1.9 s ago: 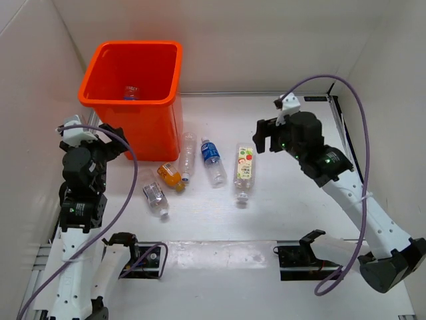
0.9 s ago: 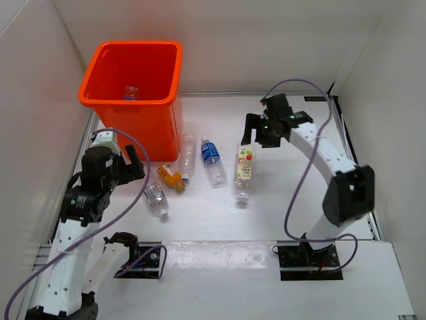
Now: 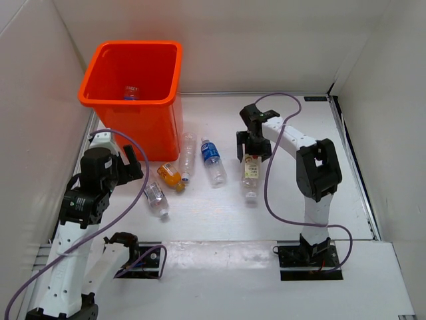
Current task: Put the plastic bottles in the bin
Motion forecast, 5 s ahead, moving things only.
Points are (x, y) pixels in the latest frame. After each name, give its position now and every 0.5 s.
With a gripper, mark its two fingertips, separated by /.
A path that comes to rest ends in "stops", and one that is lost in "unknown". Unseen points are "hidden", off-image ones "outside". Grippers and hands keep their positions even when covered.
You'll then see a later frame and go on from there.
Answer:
clear bottle with fruit label: (251, 171) (257, 93) (190, 34) (160, 51) (156, 77) (153, 98) stops
robot's right gripper: (242, 161)/(261, 161) (252, 75)/(274, 78) (179, 25)/(204, 19) (151, 43)/(173, 35) (149, 63)/(172, 53) (174, 53)/(200, 44) (220, 114)/(239, 111) (208, 152)/(225, 148) (209, 164)/(226, 160) (213, 164)/(221, 162) (213, 163)/(228, 160)

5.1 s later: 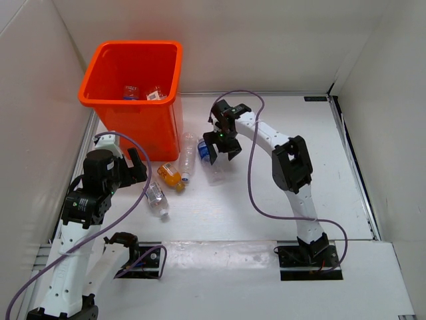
clear bottle with blue label: (210, 161) (214, 157) (221, 144) (233, 115) (210, 69) (178, 55) (164, 84) (158, 97) stops
robot's left gripper: (120, 171)/(144, 167) (120, 171)/(145, 167) (121, 171)/(145, 167) (122, 171)/(146, 167) (123, 171)/(147, 168) (124, 171)/(148, 168) (125, 170)/(149, 167) (124, 170)/(148, 166) (124, 177)/(147, 169) (136, 194)/(156, 182) (142, 193)/(161, 181)
robot's right gripper: (212, 164)/(228, 160) (210, 172)/(225, 167) (221, 174)/(233, 169) (237, 146)/(250, 144) (203, 82)/(217, 78) (147, 81)/(160, 73) (140, 82)/(160, 72) (183, 77)/(209, 68) (238, 151)/(258, 148) (246, 192)/(269, 185) (249, 207)/(271, 199)

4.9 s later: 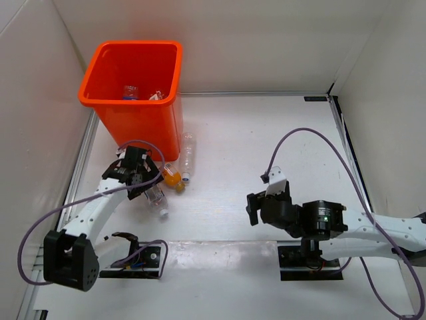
clear bottle with dark and white label: (154, 195) (155, 194) (143, 171) (121, 128) (123, 53) (143, 89) (145, 96) (145, 97) (142, 92) stops
small orange bottle: (172, 177) (172, 177) (174, 176) (174, 176) (170, 177) (169, 177) (171, 176) (173, 176) (174, 176) (174, 181) (174, 145)
clear unlabelled bottle: (188, 157) (188, 157) (196, 156) (203, 155) (210, 155) (215, 154) (213, 155) (209, 155) (209, 155) (212, 155) (213, 155)
robot's left gripper: (140, 193)/(159, 181) (146, 195)/(164, 185) (147, 187)/(161, 179) (110, 137)/(127, 128) (110, 48)/(131, 40) (115, 52)/(142, 42) (114, 112)/(140, 102) (163, 164)/(186, 162) (163, 174)/(183, 170) (167, 179)/(182, 175) (172, 136)/(192, 137)
robot's right gripper: (247, 207)/(269, 199) (253, 206)/(275, 199) (255, 205)/(277, 199) (255, 202)/(277, 197) (257, 201)/(279, 197) (255, 201)/(276, 197) (254, 200)/(275, 196) stops

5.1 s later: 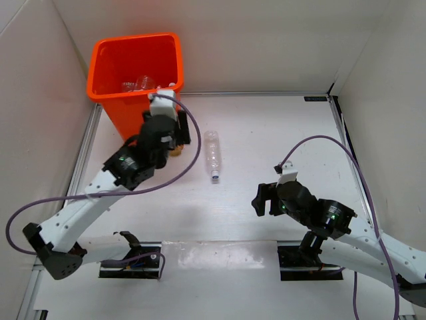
clear unlabelled bottle: (213, 155) (211, 155) (210, 155) (210, 155) (211, 155) (212, 155) (211, 155) (211, 155) (211, 154) (213, 155) (226, 147)
robot's left gripper: (165, 124)/(185, 124) (101, 44)/(125, 36) (111, 63)/(137, 55) (105, 103)/(132, 91) (120, 165)/(147, 161) (111, 181)/(137, 177) (108, 182)/(135, 177) (104, 183)/(131, 178) stops
robot's right gripper: (253, 202)/(273, 197) (253, 202)/(274, 198) (252, 204)/(273, 199) (256, 196)/(274, 194) (211, 156)/(232, 152) (205, 164)/(224, 159) (202, 163)/(220, 160) (203, 166)/(222, 164) (206, 169)/(221, 167) (208, 171)/(221, 169) (223, 171)/(236, 169)

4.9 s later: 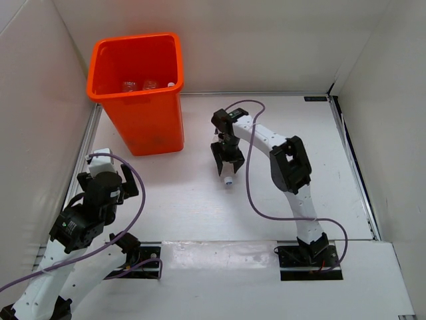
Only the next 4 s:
clear unlabelled bottle: (224, 155) (230, 121) (214, 70) (176, 48) (169, 48) hidden (168, 81) stops
robot's left gripper: (103, 183)/(130, 178) (103, 184)/(130, 178) (103, 183)/(130, 178) (105, 183)/(132, 178) (110, 180)/(137, 177) (109, 180)/(136, 177) (109, 180)/(136, 177) (108, 181)/(135, 177) (119, 178)/(144, 179)
robot's right gripper: (220, 174)/(234, 172) (225, 141)/(240, 139) (204, 80)/(222, 76) (164, 67)/(182, 61) (160, 65)/(177, 60) (153, 72)/(176, 65) (157, 71)/(181, 65) (232, 80)/(260, 77) (274, 169)/(296, 169)

